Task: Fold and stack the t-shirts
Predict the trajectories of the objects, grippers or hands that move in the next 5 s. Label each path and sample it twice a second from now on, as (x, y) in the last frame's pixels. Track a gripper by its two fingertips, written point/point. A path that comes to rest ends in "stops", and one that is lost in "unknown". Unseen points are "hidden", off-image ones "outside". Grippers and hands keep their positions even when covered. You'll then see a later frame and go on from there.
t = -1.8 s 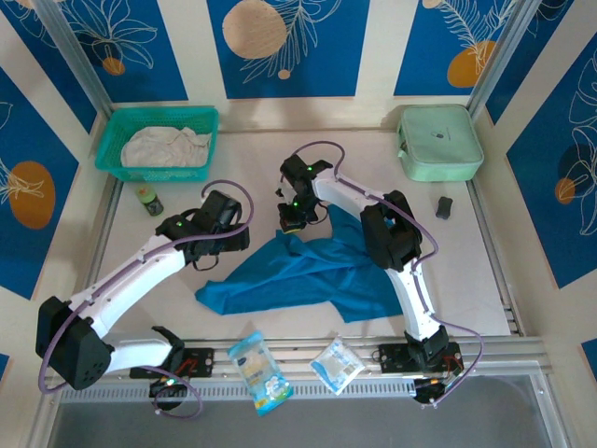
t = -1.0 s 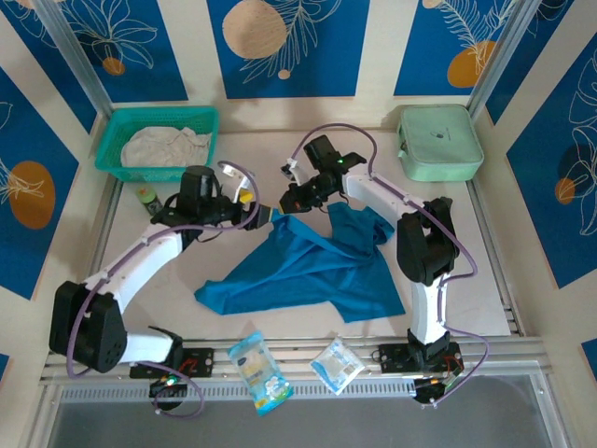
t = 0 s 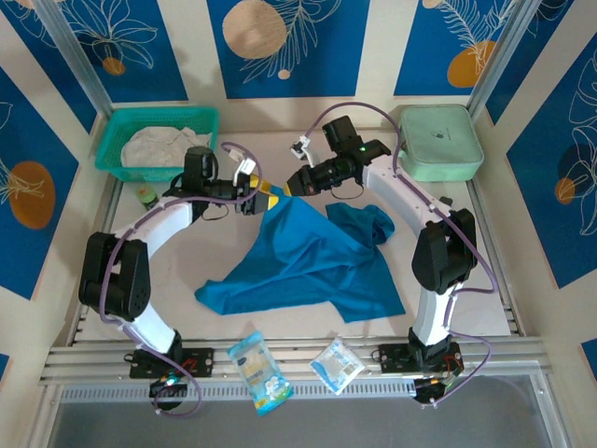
blue t-shirt: (312, 259) (312, 258) (314, 261) (316, 265) (318, 269) (319, 269) (316, 257) (302, 241) (298, 227) (297, 223) (297, 222)
robot's left gripper: (271, 187)/(277, 199) (276, 189)/(279, 196) (279, 188)/(280, 188) (278, 219)/(278, 220) (271, 259)/(271, 259) (268, 259)/(269, 259) (261, 204)/(261, 204) (219, 161)/(219, 161) (221, 146)/(222, 146) (211, 144)/(242, 140) (210, 162)/(243, 160)
robot's right gripper: (286, 193)/(286, 193) (285, 188)/(285, 188) (286, 186)/(291, 185) (340, 194)/(354, 197) (329, 219)/(343, 218) (332, 213)/(332, 213) (367, 172)/(367, 172) (389, 142)/(389, 142) (375, 125)/(375, 125) (368, 141)/(383, 146) (387, 222)/(399, 226)

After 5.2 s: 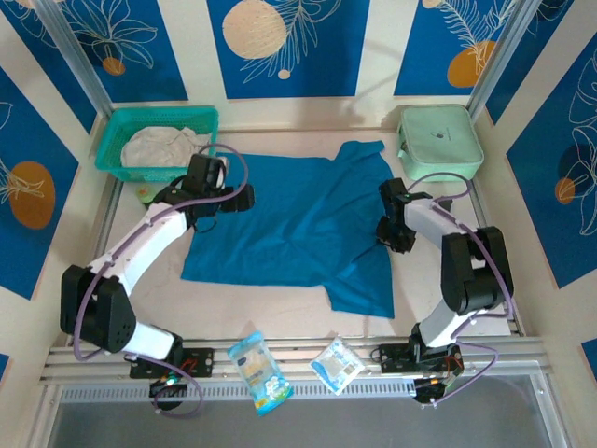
blue t-shirt: (298, 222) (298, 222) (305, 224) (312, 227) (315, 230) (310, 232) (311, 230) (312, 227) (313, 225) (313, 215) (313, 215)
robot's left gripper: (215, 198)/(247, 195) (210, 215)/(243, 212) (208, 238)/(240, 232) (215, 248)/(244, 242) (212, 251)/(240, 245) (206, 261)/(234, 251) (206, 253)/(234, 245) (216, 229)/(236, 226) (237, 259)/(237, 259) (229, 240)/(230, 240) (225, 198)/(229, 199)
robot's right gripper: (387, 244)/(397, 247) (386, 248)/(386, 248) (409, 252)/(409, 252) (422, 269)/(424, 270) (410, 241)/(417, 244) (391, 237)/(391, 237) (392, 224)/(392, 224) (389, 233)/(389, 233) (383, 258)/(383, 258) (381, 238)/(381, 238) (380, 200)/(380, 200)

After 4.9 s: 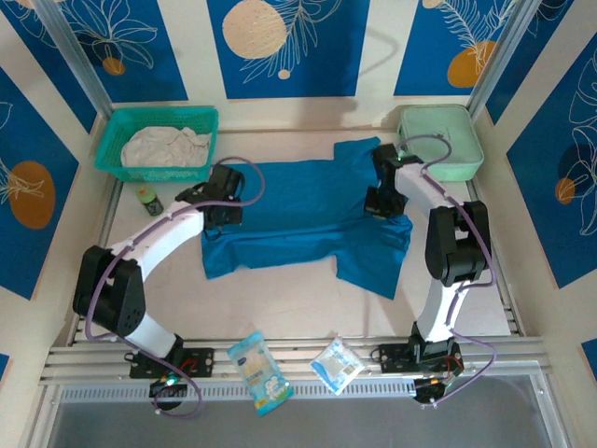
blue t-shirt: (313, 215) (313, 215) (314, 223) (318, 234) stops
robot's left gripper: (223, 211)/(229, 212) (242, 190)/(244, 190) (242, 211)/(243, 211) (248, 233)/(250, 233) (231, 214)/(247, 214) (212, 205)/(223, 204) (208, 199)/(219, 198) (215, 204)/(231, 202) (225, 184)/(236, 184) (225, 191)/(234, 192) (228, 190)/(233, 191)
robot's right gripper: (380, 216)/(380, 216) (373, 181)/(373, 181) (380, 201)/(380, 201) (390, 216)/(390, 216) (393, 217)/(393, 217) (385, 216)/(385, 216) (298, 214)/(298, 214) (299, 219)/(299, 219) stops

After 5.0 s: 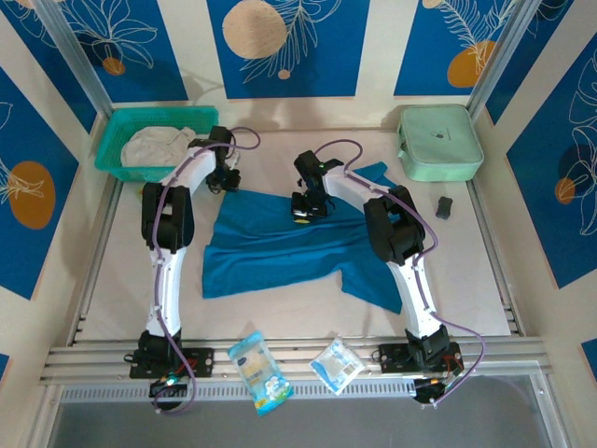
blue t-shirt: (318, 237) (318, 237) (318, 237) (316, 239) (310, 243) (305, 247) (301, 249) (301, 249) (301, 249) (296, 249) (290, 248)
robot's left gripper: (228, 190)/(234, 191) (240, 198)/(240, 198) (235, 186)/(235, 186) (229, 195)/(229, 195) (213, 199)/(213, 199) (211, 198)/(211, 198) (213, 198)/(213, 198) (213, 198)/(213, 198) (215, 199)/(215, 199) (193, 129)/(193, 130) (133, 121)/(134, 121)
robot's right gripper: (301, 221)/(301, 221) (325, 211)/(332, 213) (381, 195)/(381, 196) (381, 215)/(381, 215) (357, 221)/(364, 222) (382, 193)/(394, 196) (387, 201)/(400, 204) (385, 199)/(395, 201) (390, 198)/(390, 198) (406, 127)/(406, 127) (454, 124)/(454, 124)

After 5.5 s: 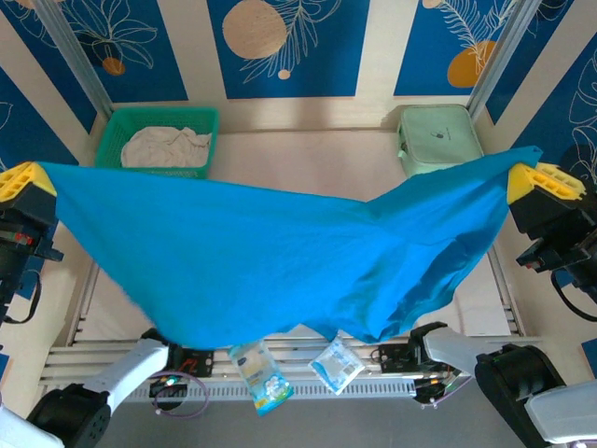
blue t-shirt: (285, 247) (285, 246) (294, 227) (300, 202) (299, 197) (298, 197) (297, 197) (297, 195) (317, 157) (305, 202) (304, 221)
robot's left gripper: (39, 158)/(40, 159) (57, 148)/(59, 148) (181, 114)/(182, 114) (219, 123)/(220, 123) (221, 124)/(221, 124) (220, 115)/(220, 115) (224, 115)/(224, 115) (220, 117)/(221, 118) (149, 74)/(150, 74) (44, 116)/(45, 116) (64, 111)/(65, 111)
robot's right gripper: (517, 159)/(517, 159) (506, 135)/(506, 135) (404, 90)/(404, 90) (377, 119)/(377, 119) (379, 116)/(379, 116) (386, 129)/(386, 129) (391, 134)/(391, 134) (389, 149)/(389, 149) (454, 78)/(454, 78) (558, 108)/(558, 108) (536, 86)/(536, 86)

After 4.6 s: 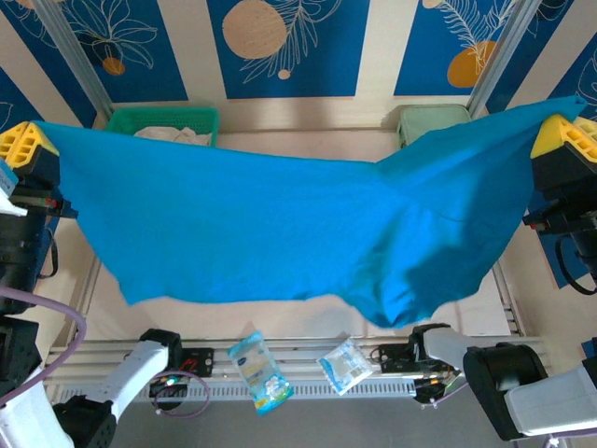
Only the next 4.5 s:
blue t-shirt: (300, 216) (304, 223) (312, 224) (314, 211) (313, 201) (313, 202) (313, 205) (313, 213) stops
robot's left gripper: (36, 119)/(38, 119) (82, 106)/(83, 106) (202, 121)/(203, 121) (227, 135)/(227, 135) (227, 130)/(227, 131) (223, 135)/(223, 135) (220, 139)/(220, 140) (220, 149)/(220, 149) (222, 167)/(222, 167) (223, 174)/(228, 179)
robot's right gripper: (556, 110)/(556, 110) (520, 74)/(520, 74) (410, 78)/(410, 78) (384, 108)/(384, 108) (384, 109)/(384, 109) (388, 118)/(388, 118) (395, 138)/(395, 138) (394, 155)/(394, 155) (393, 169)/(393, 169) (386, 190)/(387, 190)

